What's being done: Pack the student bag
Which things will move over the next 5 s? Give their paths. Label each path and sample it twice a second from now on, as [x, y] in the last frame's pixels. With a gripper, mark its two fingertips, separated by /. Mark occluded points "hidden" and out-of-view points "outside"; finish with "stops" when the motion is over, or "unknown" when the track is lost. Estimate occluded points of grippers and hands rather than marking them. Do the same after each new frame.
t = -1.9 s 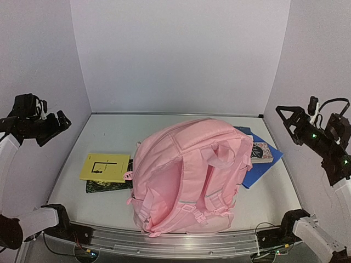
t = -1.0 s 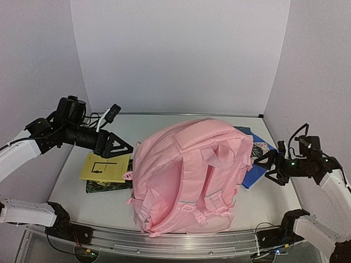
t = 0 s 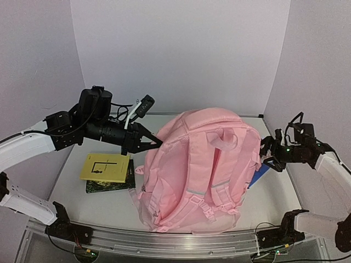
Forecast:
pink backpack: [199, 171] [172, 141] [154, 125] [170, 126] stops
robot's left gripper: [161, 142]/[161, 143] [131, 110]/[131, 110] [140, 107]/[141, 107] [165, 110]/[166, 110] [164, 110]/[168, 110] [144, 133]/[155, 135] [149, 170]/[159, 169] [158, 167]/[165, 165] [162, 161]/[168, 160] [167, 157]/[168, 157] [168, 148]/[168, 148]
robot's right gripper: [253, 148]/[264, 161] [240, 138]/[254, 149] [215, 120]/[229, 128] [181, 141]/[192, 147] [165, 155]/[173, 160] [168, 150]/[173, 153] [167, 147]/[178, 151] [168, 141]/[178, 143] [168, 139]/[178, 141] [169, 136]/[179, 137] [176, 135]/[176, 135]

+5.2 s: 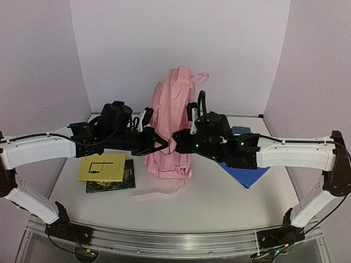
pink backpack: [172, 125] [172, 126] [173, 128] [173, 129] [172, 129] [176, 132] [179, 139] [184, 141] [186, 139] [186, 138] [184, 132]
robot's left gripper: [166, 144]/[167, 144] [169, 102]/[170, 102] [169, 79]/[169, 79] [167, 70]/[167, 70] [167, 73]/[167, 73] [167, 72]/[167, 72] [164, 73]/[164, 73] [164, 98]/[168, 94] [168, 78]/[180, 74] [167, 94]/[180, 92] [156, 92]/[156, 92]
robot's right gripper: [175, 136]/[175, 136] [177, 138]/[177, 138] [178, 143]/[178, 143] [175, 148]/[180, 148] [177, 106]/[192, 110] [178, 109]/[178, 109] [189, 122]/[189, 122] [193, 123]/[193, 123] [200, 118]/[201, 118] [203, 116]/[204, 116] [220, 113]/[220, 113]

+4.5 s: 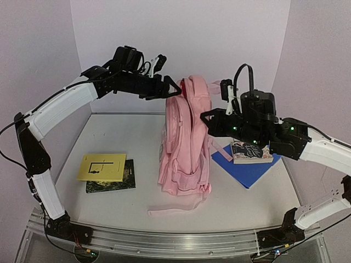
pink backpack: [186, 138] [184, 132] [180, 128] [176, 127] [168, 127] [155, 126] [151, 126] stops
robot's left gripper: [167, 94]/[180, 92] [156, 92]/[156, 92] [131, 95]/[131, 95] [118, 98]/[119, 98] [123, 85]/[123, 85] [125, 78]/[125, 78] [120, 86]/[125, 80] [103, 87]/[112, 80] [95, 112]/[108, 104] [90, 114]/[104, 106] [94, 119]/[104, 112]
robot's right gripper: [203, 116]/[204, 116] [220, 113]/[220, 113] [228, 116]/[229, 116] [228, 119]/[228, 120] [220, 115]/[238, 124] [243, 94]/[260, 110] [240, 144]/[251, 158] [239, 152]/[244, 166] [242, 155]/[245, 168] [243, 157]/[243, 160] [248, 148]/[248, 148]

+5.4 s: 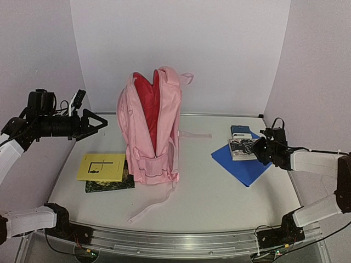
floral Little Women book: [249, 149] [249, 149] [249, 149] [247, 152] [233, 167] [212, 182] [197, 193] [195, 196] [195, 196] [193, 194] [191, 192]
blue folder: [247, 157] [247, 157] [247, 157] [246, 160] [237, 170] [229, 178] [225, 182] stops
white stapler: [242, 136] [242, 136] [240, 136] [237, 138] [226, 147] [216, 154] [212, 157] stops
robot's left gripper: [98, 129]/[107, 123] [103, 154]/[112, 147] [105, 171]/[114, 163] [106, 171]/[115, 163] [118, 189]/[128, 183] [138, 203]/[150, 200] [154, 200]/[164, 197] [164, 200]/[172, 196] [163, 204]/[175, 201] [166, 200]/[177, 197] [169, 200]/[180, 197]
robot's right gripper: [253, 145]/[257, 150] [255, 141]/[267, 149] [253, 135]/[267, 139] [251, 138]/[263, 142] [236, 150]/[248, 153] [217, 164]/[229, 167] [202, 177]/[215, 181] [207, 182]/[220, 189] [213, 184]/[227, 192] [208, 191]/[220, 198] [205, 191]/[215, 198]

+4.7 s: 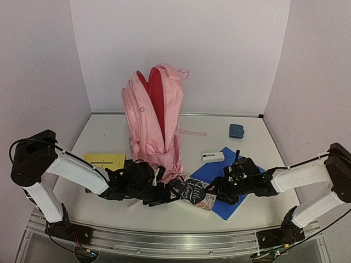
floral Little Women book: [191, 193] [190, 192] [191, 192] [191, 192] [191, 190] [190, 191] [186, 200] [187, 202] [190, 202] [204, 164] [209, 113]
robot's left gripper: [168, 200]/[179, 197] [165, 199]/[176, 194] [160, 194]/[172, 189] [168, 191]/[178, 188] [171, 190]/[177, 187] [174, 188]/[176, 186] [169, 191]/[171, 191] [170, 193]/[171, 194] [170, 189]/[171, 189] [167, 162]/[177, 163] [123, 93]/[145, 86]
robot's right gripper: [205, 191]/[216, 198] [206, 191]/[216, 199] [207, 191]/[216, 199] [207, 191]/[216, 199] [206, 191]/[216, 199] [211, 187]/[221, 196] [213, 171]/[227, 178] [200, 186]/[209, 189] [193, 197]/[198, 197] [207, 172]/[209, 173] [212, 105]/[216, 106]

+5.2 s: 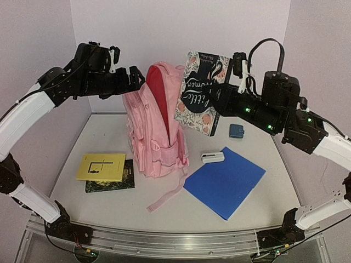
pink backpack: [155, 121] [155, 122] [153, 125] [152, 126] [152, 126] [153, 126] [152, 126] [150, 124] [149, 122] [148, 118] [148, 112]
floral Little Women book: [203, 93] [187, 88] [164, 93] [159, 97] [164, 104] [152, 114] [150, 124] [151, 136] [150, 135] [149, 131] [148, 124]
robot's left gripper: [120, 87]/[144, 81] [121, 93]/[135, 90] [124, 94]/[125, 94] [123, 97]/[123, 97] [120, 103]/[120, 103] [125, 103]/[125, 103] [123, 101]/[123, 101] [121, 98]/[121, 98] [121, 98]/[121, 98] [119, 91]/[119, 91] [117, 86]/[122, 83]
robot's right gripper: [205, 88]/[210, 89] [189, 69]/[195, 70] [156, 83]/[162, 82] [166, 96]/[172, 96] [166, 93]/[172, 94] [151, 114]/[156, 114] [142, 111]/[158, 110] [139, 94]/[158, 94] [142, 115]/[163, 113] [180, 140]/[202, 137] [193, 187]/[215, 179]

